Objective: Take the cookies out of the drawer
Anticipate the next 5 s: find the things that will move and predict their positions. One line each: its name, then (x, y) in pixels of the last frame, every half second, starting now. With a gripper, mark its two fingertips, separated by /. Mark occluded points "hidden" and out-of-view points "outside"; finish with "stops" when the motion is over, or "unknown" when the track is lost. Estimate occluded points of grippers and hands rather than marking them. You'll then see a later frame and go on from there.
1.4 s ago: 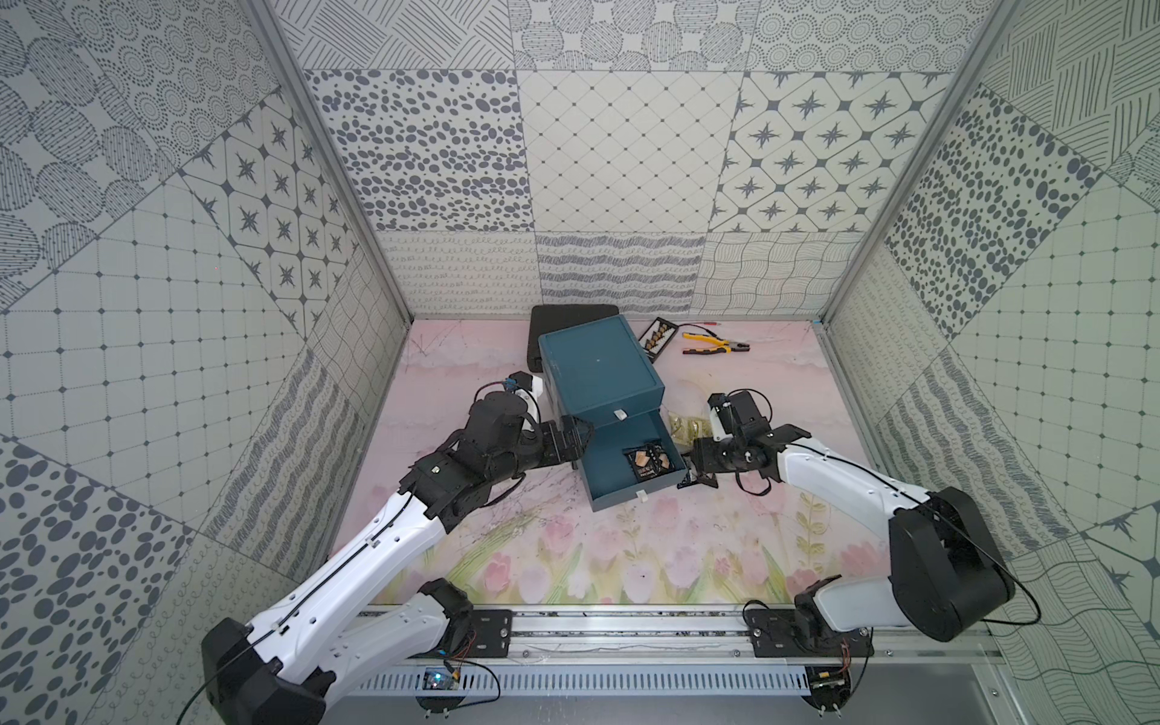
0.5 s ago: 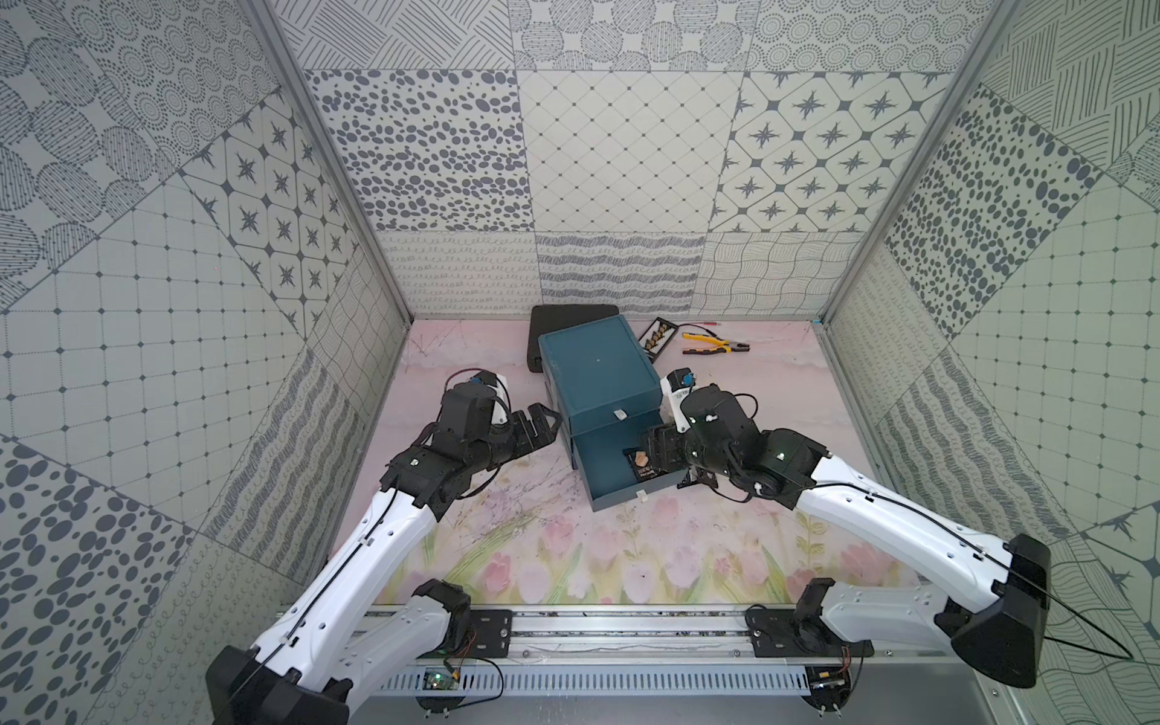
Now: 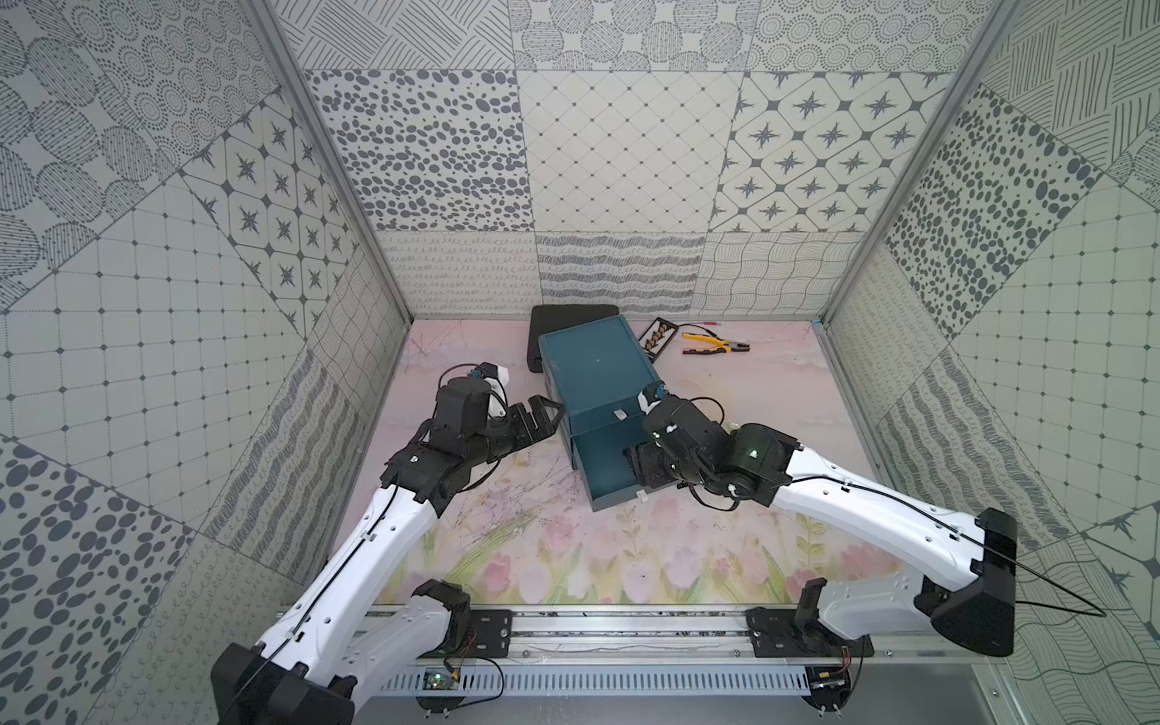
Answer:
robot's left gripper: (529, 422)/(563, 407) (539, 420)/(571, 407) (546, 418)/(578, 405) (546, 416)/(577, 405) (544, 409)/(575, 399) (545, 411)/(576, 399) (551, 411)/(581, 399) (551, 410)/(581, 398) (549, 407)/(579, 397) (554, 392)/(584, 379) (557, 389)/(587, 375)
robot's right gripper: (629, 456)/(661, 446) (629, 470)/(658, 461) (637, 461)/(658, 455) (641, 459)/(650, 456) (639, 445)/(643, 443) (635, 455)/(653, 450) (632, 457)/(650, 452) (634, 454)/(636, 454) (635, 440)/(639, 439) (611, 465)/(639, 457) (608, 472)/(635, 462)

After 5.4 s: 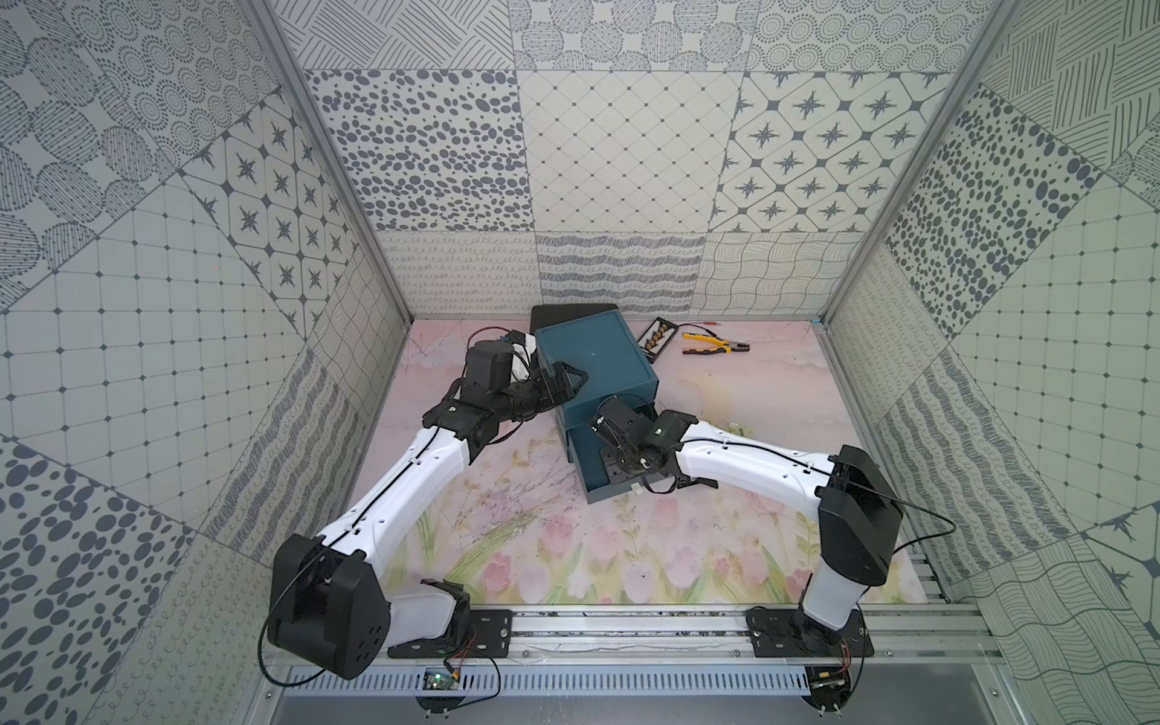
robot's left gripper: (556, 389)/(586, 375) (549, 385)/(580, 372) (541, 384)/(572, 370) (549, 373)/(577, 357) (553, 378)/(581, 361) (554, 379)/(581, 362) (554, 379)/(581, 362) (554, 379)/(581, 362) (553, 376)/(580, 359) stops
robot's right gripper: (613, 465)/(623, 461) (620, 455)/(621, 455) (598, 466)/(631, 457) (591, 479)/(619, 469) (597, 490)/(624, 479) (608, 491)/(637, 477) (608, 486)/(640, 473) (608, 476)/(633, 468) (617, 470)/(630, 465) (633, 460)/(646, 455) (622, 469)/(649, 459)

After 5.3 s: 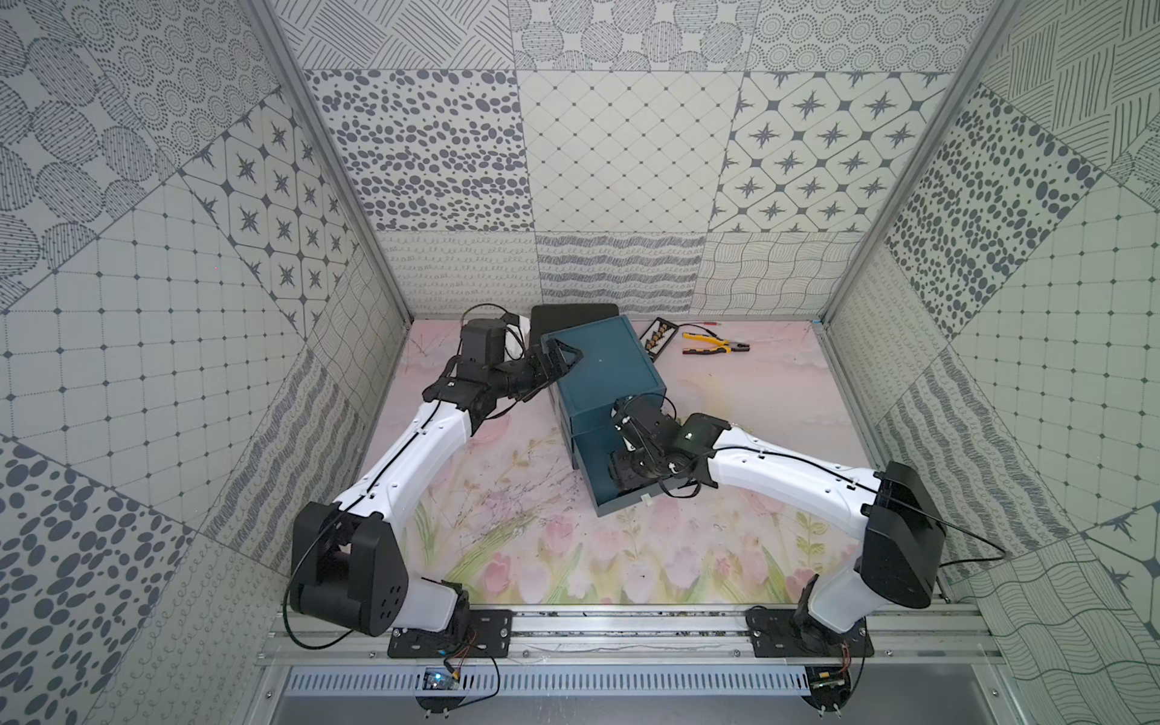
black cookie packet: (622, 471) hidden hidden (618, 471) (618, 471) hidden hidden (634, 460) (665, 453) (732, 470) (723, 473)
robot's left gripper: (553, 371)/(581, 353) (556, 371)/(583, 353) (556, 369)/(583, 352) (555, 367)/(582, 349) (555, 365)/(582, 348) (566, 371)/(593, 354) (567, 371)/(594, 354) (564, 362)/(591, 346) (560, 364)/(589, 349) (583, 401)/(613, 395) (577, 401)/(610, 394)
robot's right gripper: (610, 473)/(639, 463) (610, 475)/(635, 466) (614, 470)/(630, 465) (623, 458)/(631, 455) (617, 460)/(641, 452) (604, 478)/(633, 467) (607, 471)/(622, 466) (616, 459)/(633, 454) (652, 435)/(668, 432) (726, 467)/(743, 468) (710, 463)/(735, 465)

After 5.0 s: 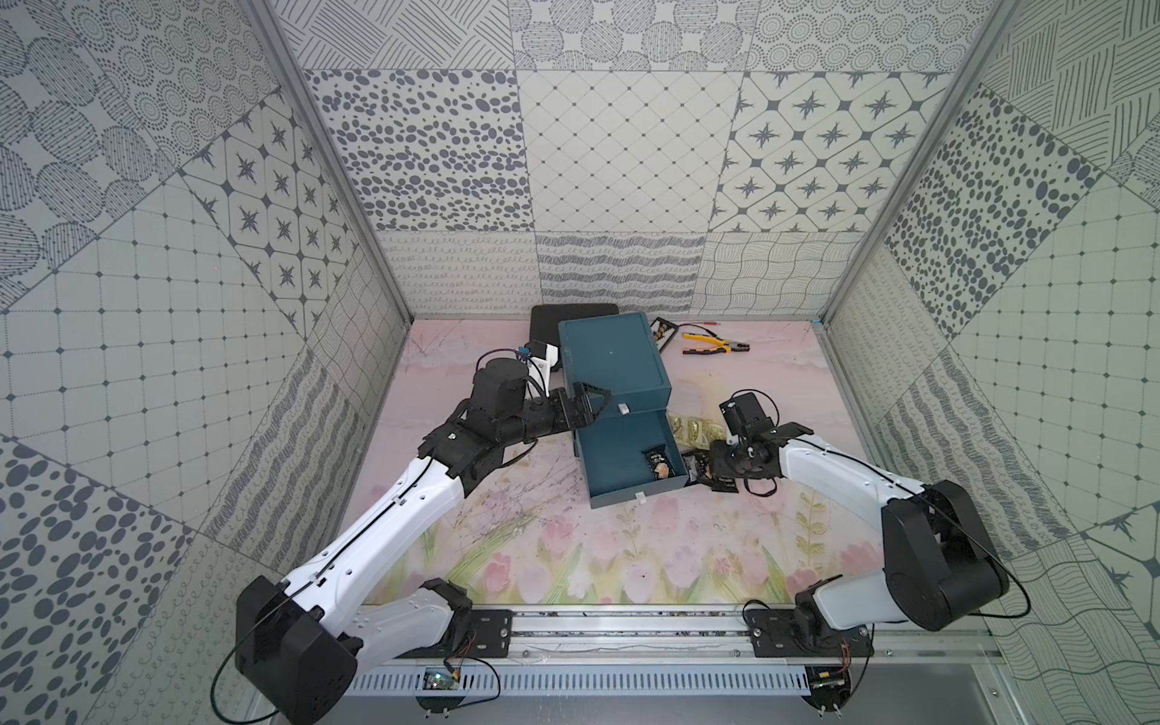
black cookie packet: (658, 462) (658, 462) hidden hidden hidden hidden hidden (745, 475) (748, 475) hidden (749, 475)
robot's left gripper: (577, 402)/(609, 395) (557, 375)/(589, 363) (564, 367)/(594, 353) (567, 368)/(595, 353) (570, 368)/(597, 352) (568, 362)/(595, 346) (564, 357)/(592, 343) (566, 360)/(593, 346) (567, 362)/(595, 347) (575, 348)/(602, 333) (583, 343)/(609, 330)
robot's right gripper: (711, 463)/(734, 465) (682, 413)/(714, 416) (632, 458)/(664, 456) (633, 466)/(666, 463) (638, 458)/(650, 456) (641, 443)/(651, 441) (720, 452)/(730, 451) (746, 473)/(755, 473) (732, 467)/(758, 466) (691, 460)/(722, 461) (671, 515)/(679, 516)

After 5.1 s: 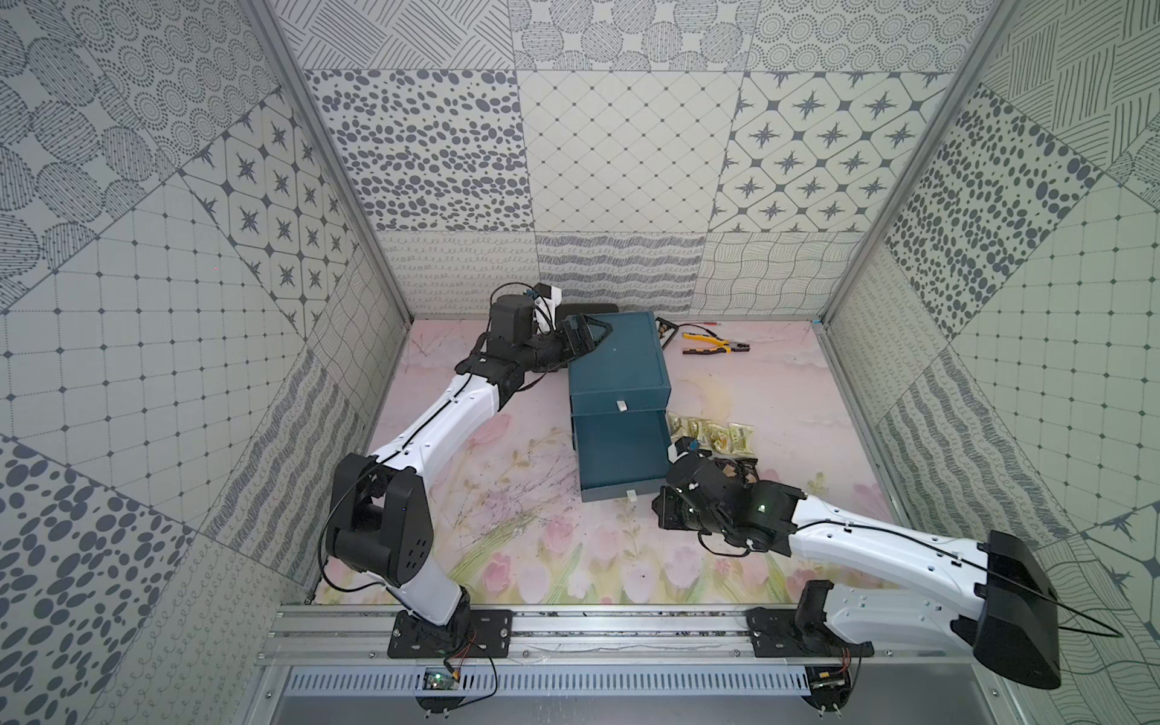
teal drawer: (627, 455) (621, 423) (620, 413) (619, 411) (618, 402) stops
robot's left gripper: (584, 341)/(610, 329) (585, 339)/(611, 329) (582, 346)/(610, 336) (581, 347)/(609, 339) (579, 349)/(607, 342) (574, 358)/(603, 352) (571, 367)/(600, 360) (567, 394)/(598, 383) stops
robot's right gripper: (653, 505)/(659, 505) (620, 442)/(627, 443) (628, 436)/(633, 436) (642, 460)/(643, 461) (627, 426)/(629, 427) (624, 417)/(631, 423) (611, 454)/(624, 461) (615, 443)/(626, 454) (620, 437)/(625, 445) stops

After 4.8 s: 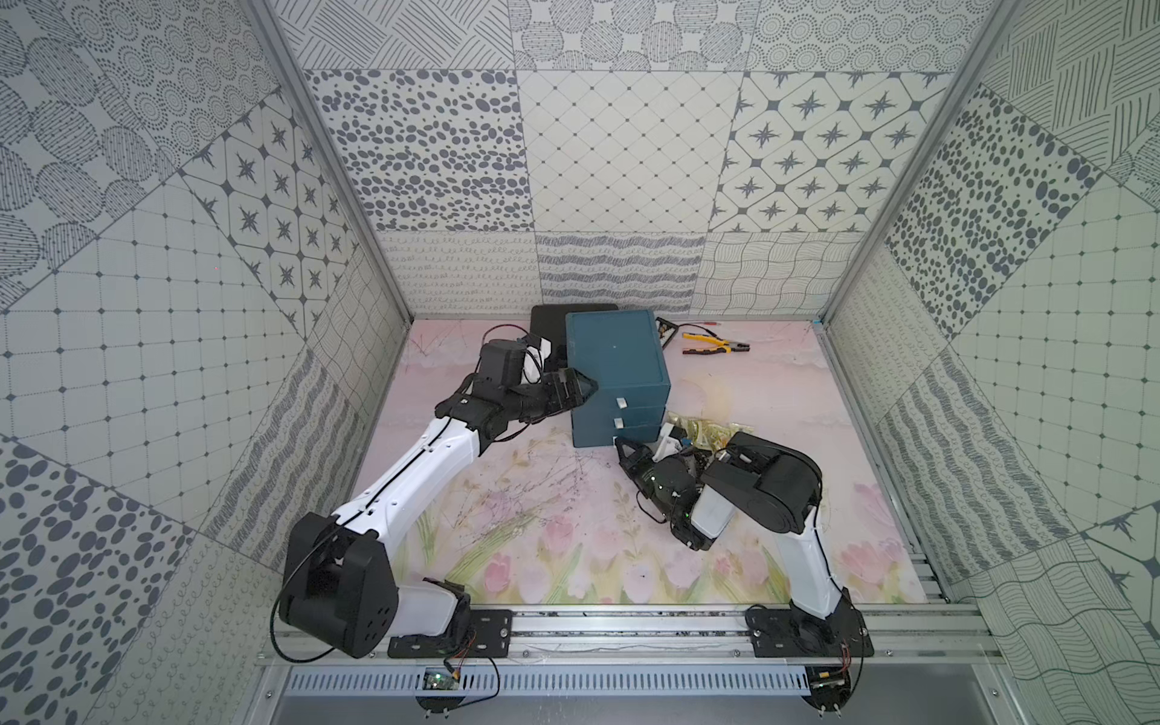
teal drawer: (616, 419) (615, 438) (613, 464) stops
green cookie packet: hidden (585, 448) (584, 471) (584, 477) stops
green cookie packet: hidden (605, 449) (605, 474) (605, 480) (605, 480) (602, 479) (600, 478) hidden hidden hidden hidden
green cookie packet: hidden (625, 449) (625, 474) (625, 480) (625, 480) (623, 479) (622, 478) hidden hidden hidden hidden
green cookie packet: hidden (643, 448) (643, 472) (643, 478) (643, 478) (642, 477) (642, 477) hidden hidden hidden hidden
robot's left gripper: (565, 396)/(596, 385) (564, 393)/(596, 383) (561, 404)/(592, 392) (547, 436)/(580, 423) (532, 469)/(566, 454) (534, 492)/(564, 480) (540, 503)/(569, 497) (541, 501)/(569, 494) (542, 500)/(571, 493) (544, 494)/(573, 488) (542, 485)/(572, 479)
robot's right gripper: (618, 439)/(619, 440) (615, 464)/(616, 465) (614, 503)/(615, 504) (605, 504)/(625, 511) (610, 448)/(633, 454) (586, 467)/(607, 469) (580, 463)/(599, 465) (588, 478)/(608, 479) (578, 478)/(598, 478) (587, 478)/(588, 478) (584, 469)/(600, 469)

